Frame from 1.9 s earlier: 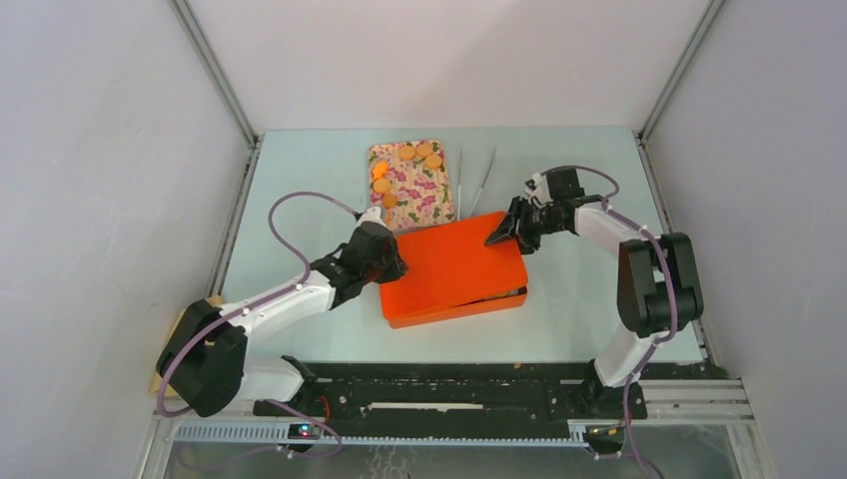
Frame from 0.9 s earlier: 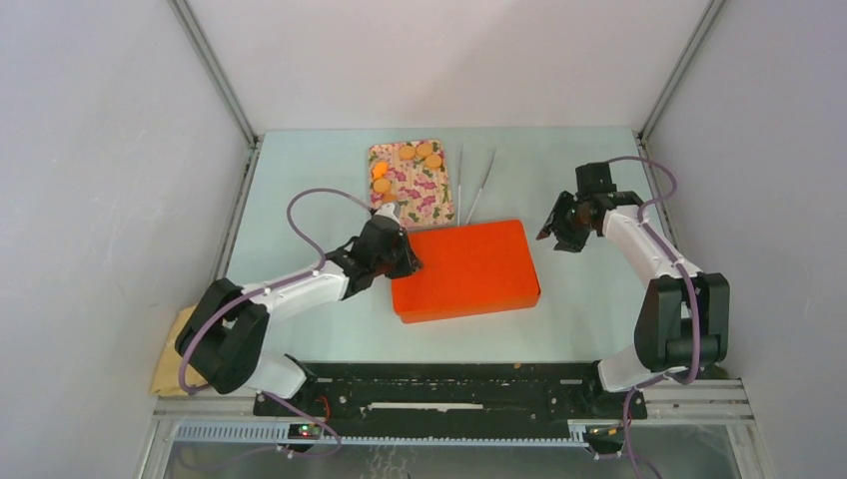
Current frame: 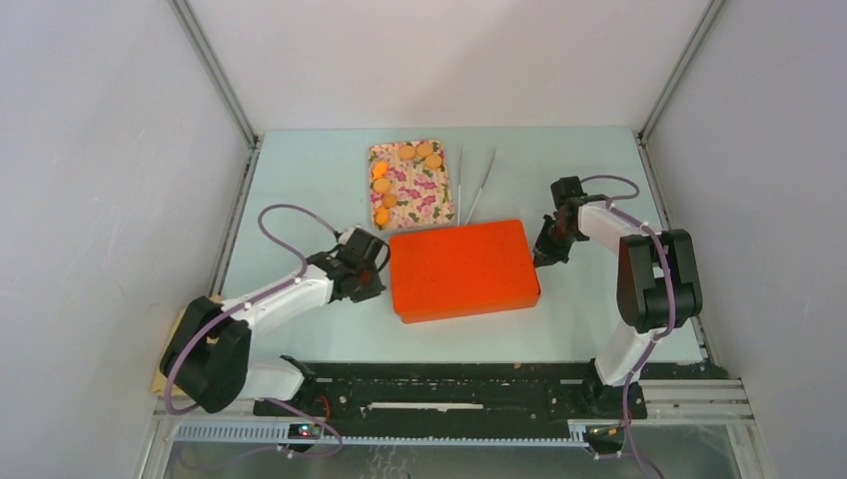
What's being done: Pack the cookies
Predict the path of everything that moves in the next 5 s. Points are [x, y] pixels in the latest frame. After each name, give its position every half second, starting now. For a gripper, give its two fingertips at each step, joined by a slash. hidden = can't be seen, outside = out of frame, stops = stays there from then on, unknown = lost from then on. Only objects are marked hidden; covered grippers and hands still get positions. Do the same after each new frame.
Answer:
orange box lid: [464, 267] [463, 267] [473, 264] [477, 263] [480, 262] [480, 262] [479, 262] [473, 264] [481, 268] [488, 269] [491, 270]
orange box base: [464, 274] [463, 274] [473, 271] [477, 270] [480, 269] [480, 269] [479, 269] [473, 271] [481, 273] [488, 274] [491, 275]
robot's left gripper: [377, 292]/[377, 292] [393, 303]/[393, 303] [408, 297]/[408, 297] [410, 296]/[410, 296] [412, 294]/[412, 294] [395, 283]/[395, 283] [397, 275]/[397, 275] [395, 249]/[395, 249] [403, 251]/[403, 251] [411, 250]/[411, 250] [414, 249]/[414, 249]
robot's right gripper: [534, 265]/[534, 265] [525, 260]/[525, 260] [550, 231]/[550, 231] [541, 260]/[541, 260] [558, 249]/[558, 249] [567, 240]/[567, 240] [547, 238]/[547, 238] [528, 241]/[528, 241] [538, 238]/[538, 238] [559, 201]/[559, 201] [548, 267]/[548, 267]

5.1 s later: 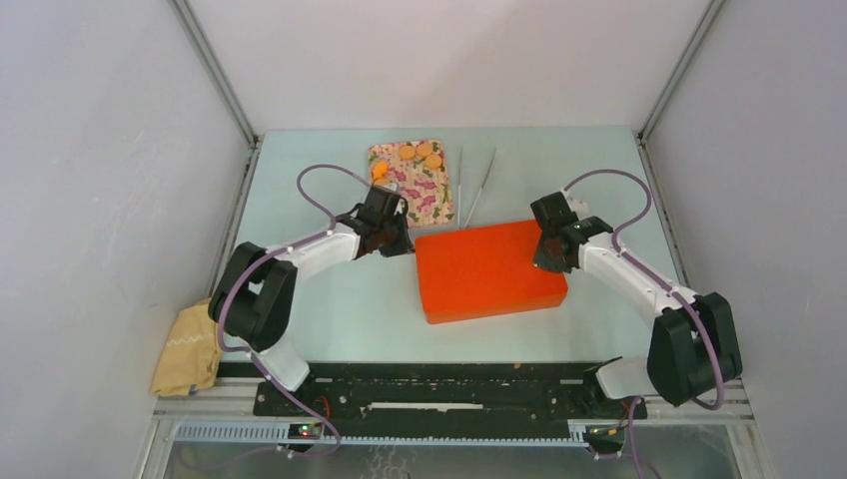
robot's left gripper: [414, 250]/[414, 250] [412, 244]/[412, 244] [419, 278]/[419, 278] [429, 297]/[429, 297] [431, 304]/[431, 304] [447, 307]/[447, 307] [392, 268]/[392, 268] [393, 310]/[393, 310] [415, 308]/[415, 308] [413, 313]/[413, 313] [437, 302]/[437, 302]
robot's right gripper: [545, 269]/[545, 269] [546, 250]/[546, 250] [552, 245]/[552, 245] [567, 249]/[567, 249] [593, 278]/[593, 278] [562, 280]/[562, 280] [562, 282]/[562, 282] [558, 283]/[558, 283] [558, 282]/[558, 282] [555, 278]/[555, 278] [590, 243]/[590, 243]

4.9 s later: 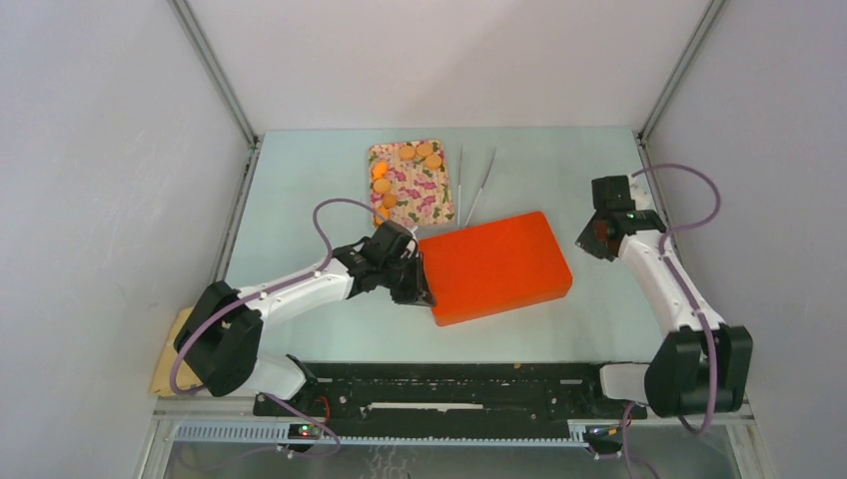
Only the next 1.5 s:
robot's left gripper: [435, 303]/[435, 303] [443, 303]/[443, 303] [442, 295]/[442, 295] [395, 236]/[396, 236]
robot's right gripper: [587, 250]/[587, 250] [568, 256]/[568, 256] [561, 270]/[561, 270] [564, 243]/[570, 245]

